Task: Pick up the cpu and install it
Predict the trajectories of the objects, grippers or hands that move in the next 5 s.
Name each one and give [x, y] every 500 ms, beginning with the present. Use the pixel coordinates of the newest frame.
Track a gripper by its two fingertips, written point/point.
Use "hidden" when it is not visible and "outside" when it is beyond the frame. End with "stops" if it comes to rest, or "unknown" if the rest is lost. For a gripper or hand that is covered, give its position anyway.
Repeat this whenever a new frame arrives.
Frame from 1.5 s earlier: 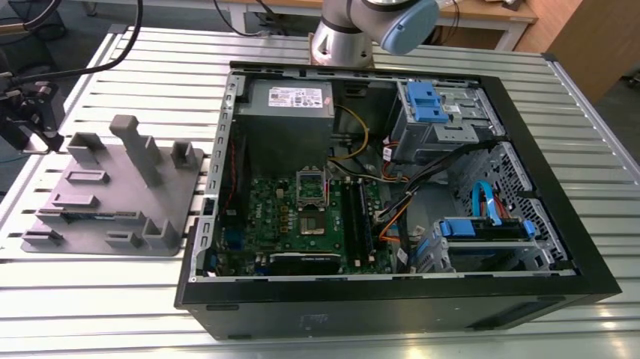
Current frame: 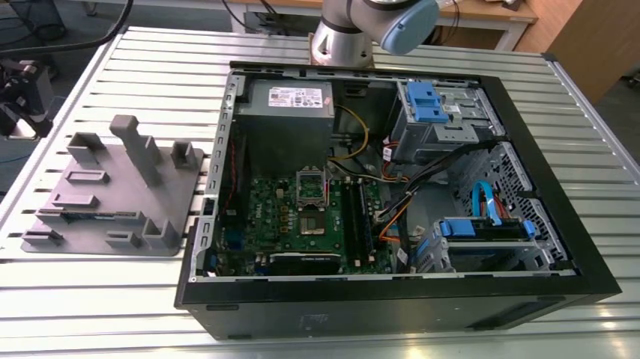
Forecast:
square silver CPU chip: [21, 127] [20, 126] [20, 125] [20, 125] [19, 125] [22, 125] [27, 125] [33, 125] [39, 125] [46, 125] [52, 126]
gripper: [49, 144]/[18, 144] [45, 140]/[14, 140] [45, 140]/[14, 140] [46, 140]/[15, 140] [45, 140]/[14, 139] [45, 139]/[14, 139] [50, 139]/[19, 139] [57, 140]/[26, 139] [64, 140]/[33, 139] [72, 140]/[41, 139] [75, 140]/[44, 139]

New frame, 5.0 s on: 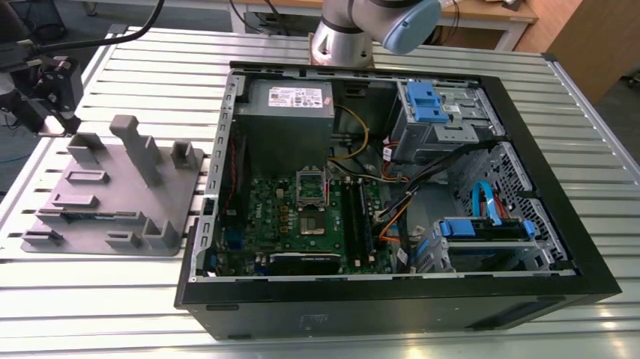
square silver CPU chip: [52, 126] [51, 125] [50, 123] [50, 122] [48, 121] [47, 119] [45, 117] [43, 114] [43, 113] [46, 113] [50, 113]
gripper: [75, 140]/[44, 139] [76, 140]/[44, 139] [75, 139]/[44, 139] [74, 137]/[42, 137] [71, 134]/[39, 134] [67, 128]/[34, 128] [65, 126]/[33, 126] [65, 126]/[33, 126] [68, 126]/[35, 126] [72, 126]/[39, 126] [75, 126]/[43, 126]

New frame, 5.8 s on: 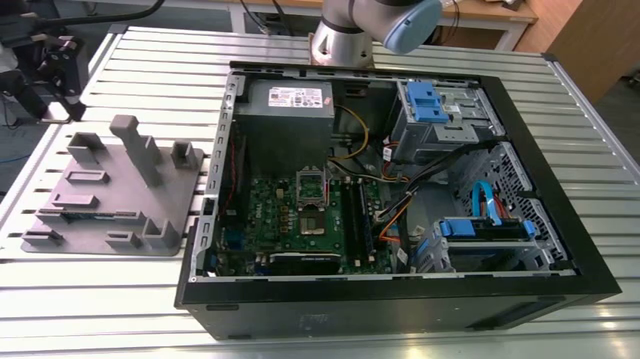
square silver CPU chip: [56, 113] [60, 113] [65, 113] [69, 113] [74, 113] [79, 113] [84, 114] [88, 113] stops
gripper: [79, 126]/[47, 126] [83, 126]/[51, 126] [87, 126]/[55, 126] [91, 126]/[59, 126] [96, 126]/[63, 126] [101, 126]/[68, 126] [105, 126]/[73, 126] [110, 126]/[78, 126] stops

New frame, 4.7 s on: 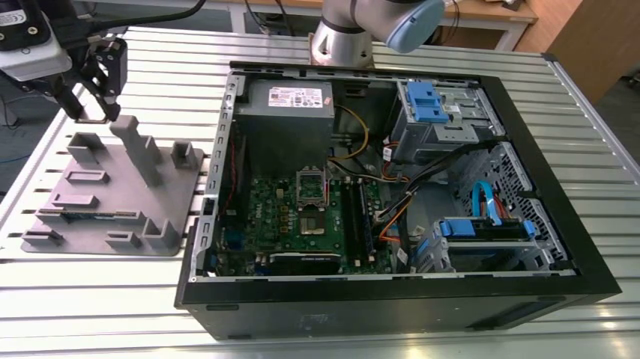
square silver CPU chip: [93, 113] [92, 112] [91, 111] [93, 111] [94, 111] [95, 111] [98, 111] [103, 111] [108, 111] [115, 111] [124, 111]
gripper: [114, 125]/[82, 125] [113, 123]/[80, 122] [112, 122]/[80, 122] [112, 122]/[80, 121] [115, 122]/[83, 122] [117, 122]/[85, 122] [120, 122]/[88, 122] [125, 122]/[92, 122] [131, 122]/[99, 122] [137, 122]/[105, 122] [144, 122]/[112, 122]

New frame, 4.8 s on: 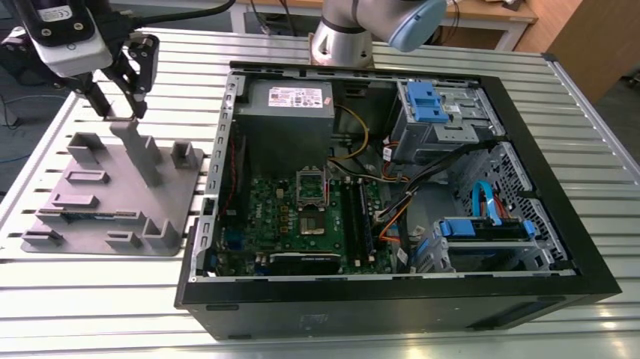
square silver CPU chip: [120, 111] [129, 111] [138, 111] [148, 112] [157, 112] [168, 113] [177, 113] [178, 113] [181, 113] [186, 113] [196, 113]
gripper: [141, 122]/[109, 122] [149, 122]/[117, 122] [159, 122]/[127, 122] [168, 122]/[137, 122] [178, 123]/[146, 122] [188, 123]/[156, 122] [197, 123]/[166, 123] [199, 123]/[168, 123] [199, 122]/[168, 122] [205, 122]/[174, 122] [215, 122]/[184, 122]

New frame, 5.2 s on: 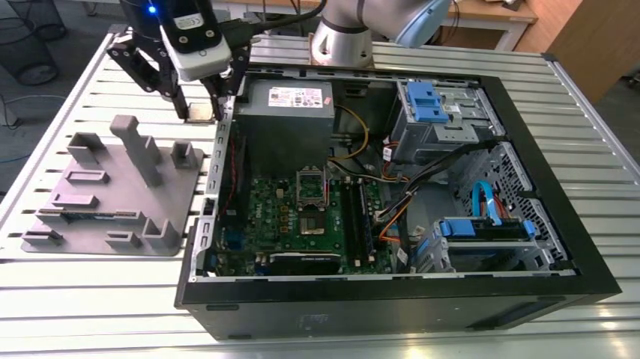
square silver CPU chip: [200, 114] [213, 114] [226, 114] [237, 115] [246, 116] [253, 116] [259, 117] [265, 117] [271, 117] [281, 117] [294, 118]
gripper: [219, 123]/[188, 122] [232, 123]/[202, 123] [244, 123]/[214, 123] [255, 123]/[225, 123] [264, 124]/[234, 123] [271, 124]/[241, 124] [275, 124]/[245, 124] [278, 124]/[248, 124] [286, 124]/[256, 124] [298, 125]/[268, 124] [311, 125]/[282, 125]

